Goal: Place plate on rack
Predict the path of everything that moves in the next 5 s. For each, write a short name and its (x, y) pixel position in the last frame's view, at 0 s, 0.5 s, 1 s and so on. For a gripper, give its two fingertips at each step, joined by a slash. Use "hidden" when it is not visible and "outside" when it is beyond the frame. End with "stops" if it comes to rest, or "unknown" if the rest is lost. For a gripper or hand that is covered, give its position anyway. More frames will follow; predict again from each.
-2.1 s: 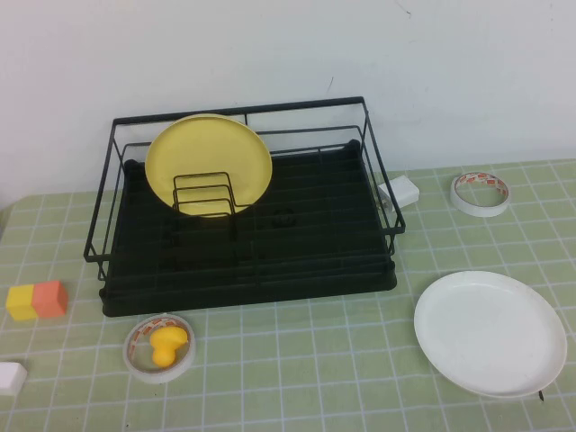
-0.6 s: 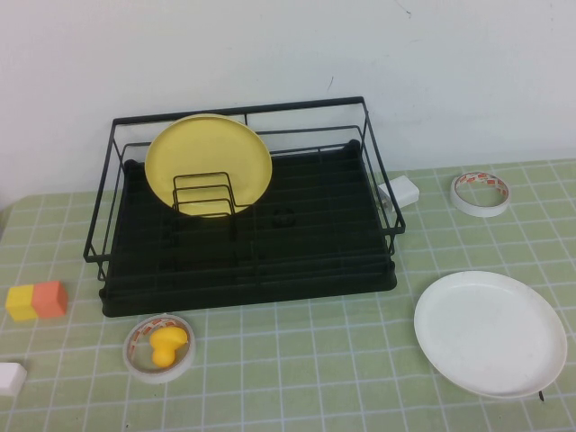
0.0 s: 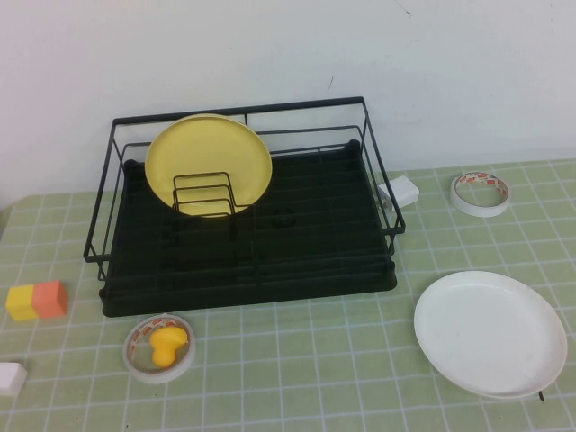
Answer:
white plate: (491, 334) (491, 334) (491, 334) (491, 334) (491, 334) (483, 339) (429, 348) (315, 357) (209, 382) (165, 353) (152, 274)
left gripper: outside outside outside outside outside outside outside outside (136, 406)/(131, 429) (110, 385)/(103, 391) (98, 287)/(88, 278)
right gripper: outside outside outside outside (546, 312)/(554, 324) (530, 317)/(538, 327) (476, 316)/(484, 325) (384, 302)/(392, 313) (293, 299)/(301, 310) (263, 212)/(255, 263) (312, 148)/(290, 235)

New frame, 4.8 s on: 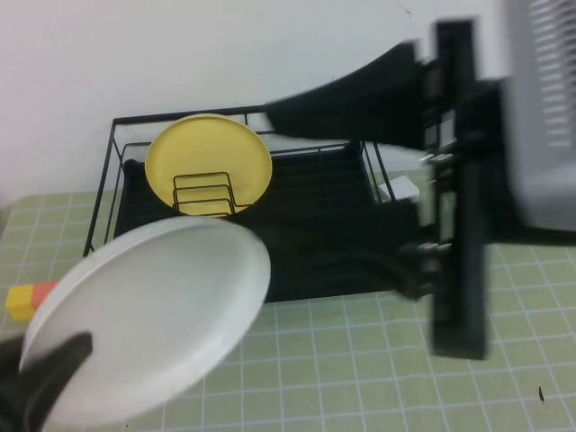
white plate: (146, 321) (160, 203) (180, 149) (199, 173) (205, 164) (208, 175) stops
left gripper: (88, 342)/(77, 337) (113, 204)/(103, 189) (146, 139)/(137, 120) (173, 162)/(169, 145) (179, 153)/(174, 136) (189, 158)/(174, 126) outside outside outside (49, 328)/(34, 320) outside
right gripper: (265, 114)/(236, 225) (382, 199)/(371, 251) (482, 256)/(481, 271) (533, 265)/(531, 278) (548, 262)/(546, 276) (558, 271)/(556, 284) outside outside outside outside outside

